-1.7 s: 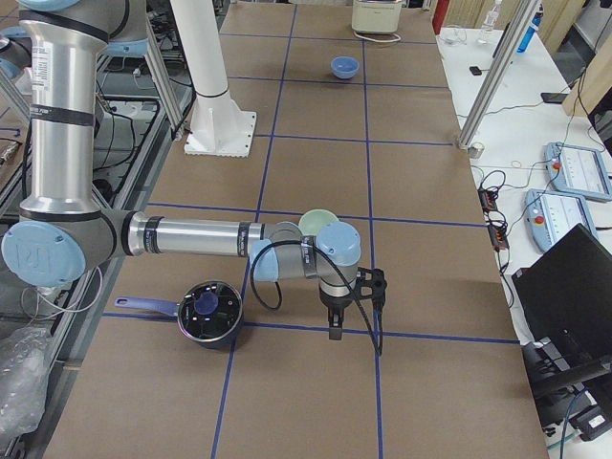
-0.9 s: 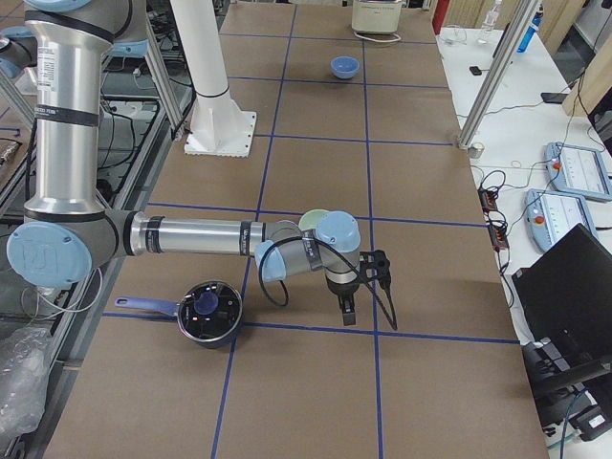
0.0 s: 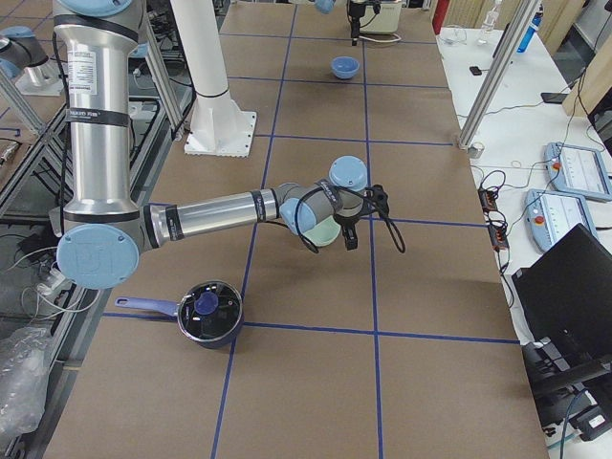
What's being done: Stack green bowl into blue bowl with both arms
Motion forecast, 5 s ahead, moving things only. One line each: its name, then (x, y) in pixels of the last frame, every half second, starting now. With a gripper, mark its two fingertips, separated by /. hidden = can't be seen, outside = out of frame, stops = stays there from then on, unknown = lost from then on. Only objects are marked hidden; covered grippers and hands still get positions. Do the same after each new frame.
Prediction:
green bowl: (319, 228) (319, 228) (319, 228) (319, 228) (319, 228) (319, 228) (319, 228) (319, 228) (320, 224) (321, 218) (328, 200)
blue bowl: (344, 67) (344, 67) (344, 67) (344, 67) (344, 67) (344, 67) (344, 67) (344, 67) (348, 68) (353, 69) (350, 80)
robot's left gripper: (351, 37)/(352, 45) (350, 45)/(351, 52) (348, 48)/(349, 56) (346, 51)/(347, 58) (343, 54)/(343, 61) (342, 57)/(342, 62) (341, 59)/(341, 63) (341, 60)/(341, 63) (342, 61)/(342, 62) (346, 62)/(346, 62) (353, 69)/(353, 70)
robot's right gripper: (342, 218)/(349, 244) (335, 216)/(343, 242) (328, 218)/(334, 241) (320, 226)/(326, 246) (318, 230)/(323, 248) (318, 235)/(322, 249) (319, 238)/(323, 251) (321, 239)/(324, 250) (323, 242)/(323, 243) (323, 238)/(323, 239) (332, 220)/(332, 221)

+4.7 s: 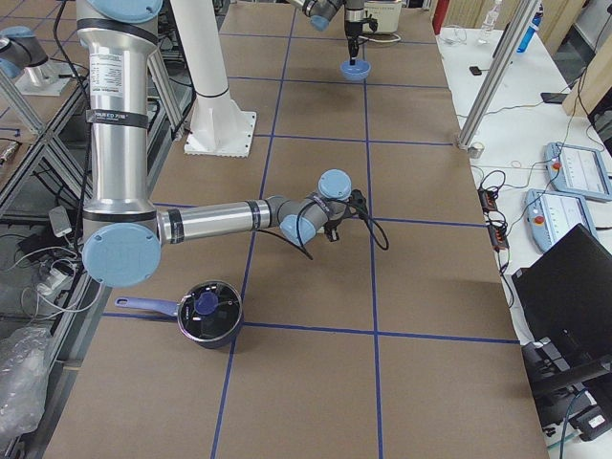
green bowl: (321, 216) (332, 189) (343, 163) (349, 141) (347, 130) (345, 121) (342, 115) (338, 116) (334, 120) stops
blue bowl: (355, 70) (346, 87) (338, 105) (332, 119) (332, 127) (332, 133) stops
robot's left gripper: (350, 63)/(350, 64) (351, 77)/(351, 77) (336, 103)/(336, 103) (328, 114)/(328, 114) (329, 121)/(329, 121) (330, 122)/(330, 124) (337, 111)/(337, 117) (348, 93)/(349, 98) (355, 85)/(355, 90) stops
robot's right gripper: (326, 232)/(326, 233) (338, 208)/(338, 209) (349, 175)/(349, 177) (350, 152)/(350, 153) (350, 139)/(350, 140) (347, 133)/(347, 134) (343, 127)/(343, 128) (335, 126)/(335, 127) (330, 128)/(330, 129) (333, 133)/(333, 134) (333, 134)/(333, 135)

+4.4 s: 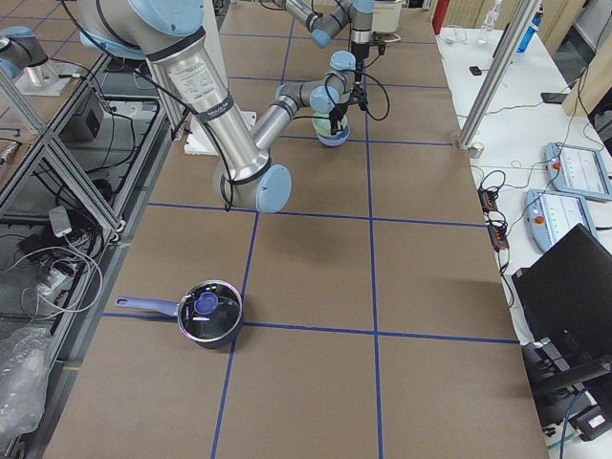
robot's left gripper: (355, 84)/(355, 89) (355, 84)/(355, 89) (355, 84)/(355, 90) (355, 84)/(355, 90) (355, 84)/(355, 90) (355, 84)/(355, 90) (355, 84)/(355, 89) (356, 83)/(356, 88) (365, 66)/(365, 70) (370, 34)/(369, 41) (366, 3)/(362, 11)
robot's right gripper: (332, 133)/(333, 134) (333, 134)/(333, 135) (336, 134)/(336, 134) (336, 134)/(337, 135) (337, 134)/(337, 135) (338, 133)/(338, 134) (337, 130)/(339, 137) (337, 124)/(342, 141) (356, 116)/(361, 135) (371, 133)/(378, 153) (376, 180)/(384, 201)

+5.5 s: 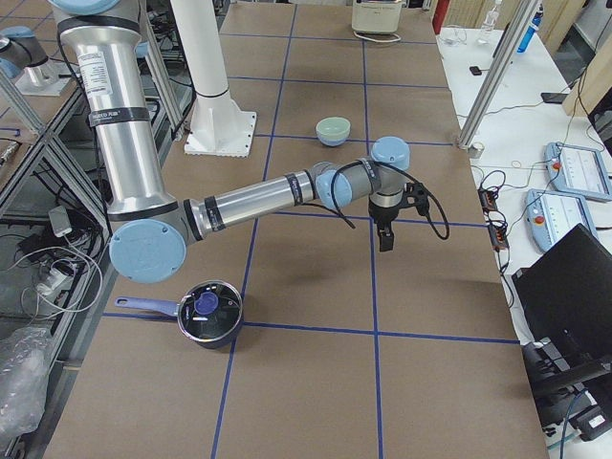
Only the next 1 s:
robot's left gripper: outside/(357, 2) outside/(348, 3) outside/(338, 3)
robot's right gripper: (377, 220)/(383, 246) (372, 249)/(379, 277) (358, 266)/(364, 296)

